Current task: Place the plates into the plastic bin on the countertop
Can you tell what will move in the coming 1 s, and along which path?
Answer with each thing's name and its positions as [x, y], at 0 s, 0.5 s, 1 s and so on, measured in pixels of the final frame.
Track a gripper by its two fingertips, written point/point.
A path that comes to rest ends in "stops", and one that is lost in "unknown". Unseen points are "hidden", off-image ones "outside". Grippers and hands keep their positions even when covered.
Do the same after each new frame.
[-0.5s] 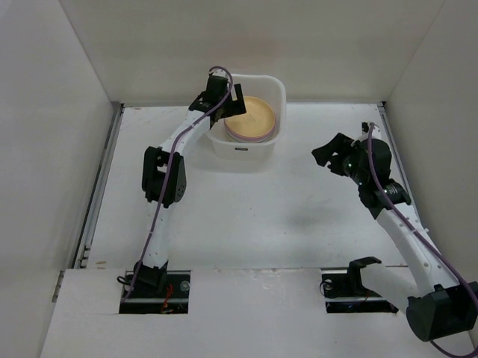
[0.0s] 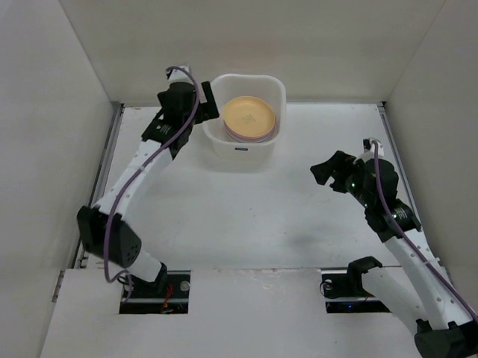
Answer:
robot's left gripper: [184, 111]/[213, 105] [137, 192]/[164, 179] [129, 209]/[152, 190]
robot's right gripper: [312, 167]/[330, 172] [309, 185]/[332, 189] [304, 191]/[327, 192]

